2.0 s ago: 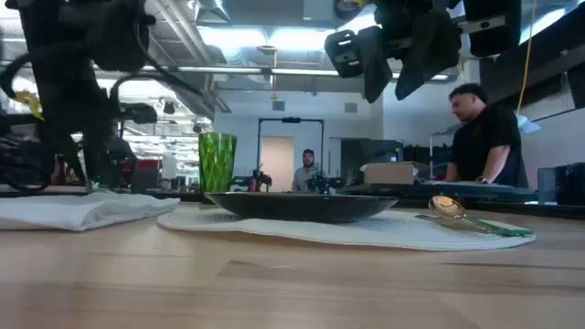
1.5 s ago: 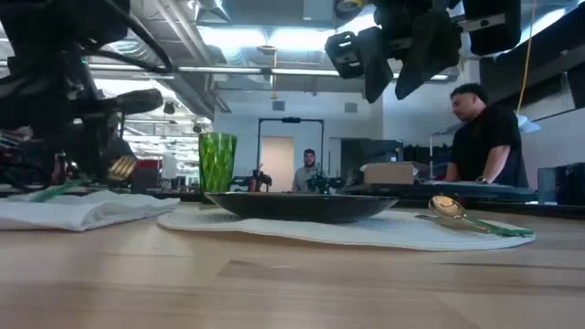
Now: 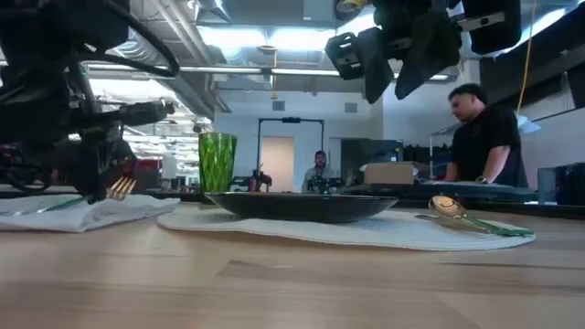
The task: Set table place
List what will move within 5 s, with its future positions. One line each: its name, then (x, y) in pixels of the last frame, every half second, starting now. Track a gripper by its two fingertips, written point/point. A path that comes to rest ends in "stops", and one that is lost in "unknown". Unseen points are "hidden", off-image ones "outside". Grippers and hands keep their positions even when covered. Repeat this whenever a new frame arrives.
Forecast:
left gripper: (90, 203)/(100, 200) (92, 205)/(102, 202) (89, 206)/(106, 203) (83, 205)/(108, 201) (89, 203)/(112, 196) (75, 179)/(105, 175) (89, 162)/(96, 159) (104, 119)/(112, 116) (134, 137)/(141, 134) (144, 120)/(151, 116) (144, 107)/(150, 102)
right gripper: (371, 104)/(399, 100) (371, 104)/(399, 99) (371, 103)/(399, 99) (371, 103)/(399, 99) (371, 103)/(399, 99) (371, 104)/(399, 100) (381, 107)/(393, 106) (389, 49)/(394, 50) (409, 4)/(415, 13) (422, 22)/(424, 27) (431, 32)/(434, 36)

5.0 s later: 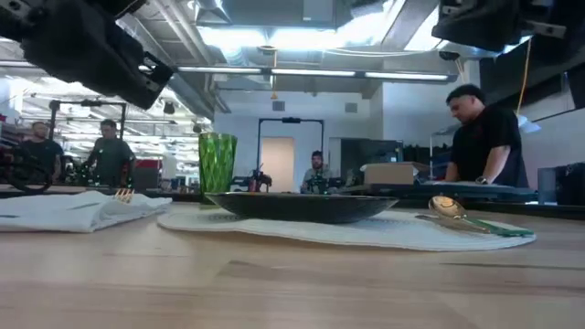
left gripper: (144, 107)/(150, 102) (117, 83)/(123, 79) (134, 111)/(140, 106) (147, 109)/(152, 104) (120, 101)/(125, 97) (87, 134)/(94, 131) (54, 167)/(63, 166) (32, 194)/(43, 193) (56, 194)/(66, 194) (70, 194)/(80, 193) (77, 194)/(88, 193)
right gripper: (431, 32)/(434, 36) (454, 18)/(456, 24) (473, 16)/(474, 21) (477, 30)/(478, 34) (486, 24)/(487, 29) (485, 25)/(486, 30) stops

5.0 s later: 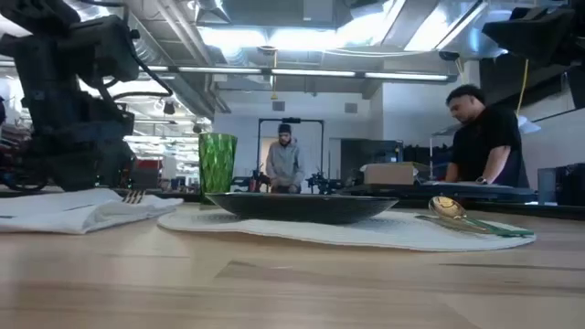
gold fork with green handle: (78, 207) (78, 207) (78, 207) (78, 207) (78, 207) (85, 207) (86, 207) (86, 207) (86, 207) (92, 207) (92, 207)
left gripper: (77, 194)/(88, 193) (53, 195)/(64, 194) (29, 196)/(41, 196) (13, 199)/(25, 198) (23, 198)/(35, 197) (39, 196)/(51, 195) (23, 196)/(34, 194) (4, 190)/(9, 189) (0, 193)/(5, 192) (0, 194)/(4, 193) (0, 194)/(0, 193)

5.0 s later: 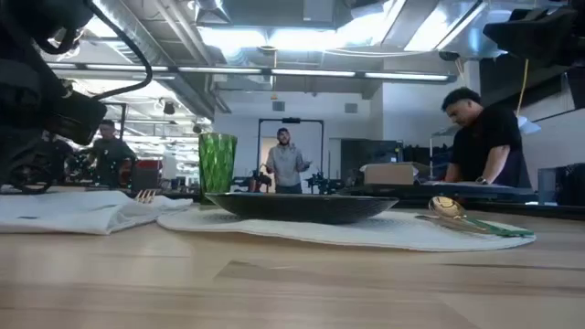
green drinking glass: (217, 168) (217, 168) (217, 168) (217, 168) (217, 168) (217, 168) (217, 168) (213, 168) (232, 149) (259, 140) (282, 137)
left gripper: (0, 194)/(0, 193) (0, 185)/(0, 184) (64, 166)/(73, 165) (155, 113)/(161, 112) (194, 119)/(199, 117) (198, 138)/(202, 136) (201, 141)/(206, 139) (203, 151)/(207, 149) (220, 142)/(226, 140) (244, 133)/(250, 130) (266, 126)/(271, 123)
right gripper: (483, 28)/(484, 33) (483, 28)/(484, 33) (483, 29)/(484, 34) (482, 31)/(483, 36) (482, 35)/(483, 39) (482, 39)/(483, 44) (482, 44)/(483, 48) (482, 46)/(483, 51) (482, 47)/(483, 51) (480, 38)/(481, 43) (476, 22)/(477, 26)

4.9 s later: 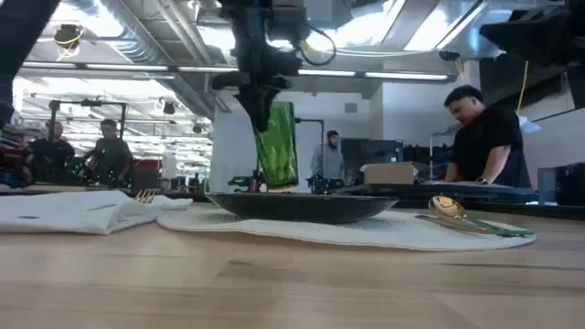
green drinking glass: (276, 144) (303, 110) (269, 147) (271, 157) (277, 162) (287, 158) stops
left gripper: (261, 133)/(266, 130) (288, 99)/(293, 96) (260, 132)/(264, 130) (261, 143)/(266, 141) (266, 148)/(271, 146) (276, 144)/(280, 142) (273, 145)/(277, 143) (274, 145)/(278, 143) (277, 145)/(282, 141) stops
right gripper: (478, 27)/(479, 32) (467, 0)/(469, 3) (423, 10)/(425, 15) (421, 12)/(422, 16) stops

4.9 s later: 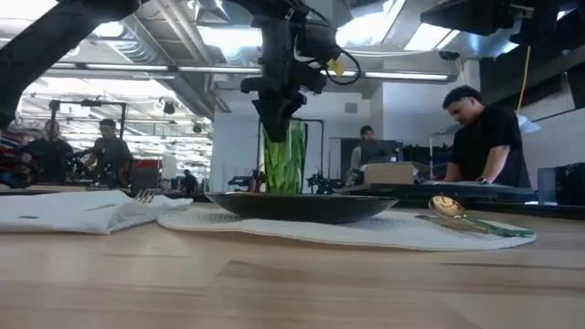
left gripper: (276, 143)/(284, 139) (275, 142)/(285, 137) (282, 122)/(288, 120) (272, 55)/(279, 52) (261, 35)/(264, 32) (250, 28)/(255, 26) (238, 51)/(242, 48) (235, 59)/(239, 56) (238, 71)/(242, 67) (235, 77)/(238, 75) (234, 79)/(238, 76)
right gripper: (420, 16)/(421, 20) (420, 17)/(421, 22) (421, 19)/(422, 24) (422, 18)/(423, 23) (420, 9)/(421, 14) (428, 9)/(429, 14) (422, 5)/(423, 10) (354, 31)/(356, 36) (313, 75)/(322, 81) (297, 108)/(308, 113) (296, 124)/(305, 129)

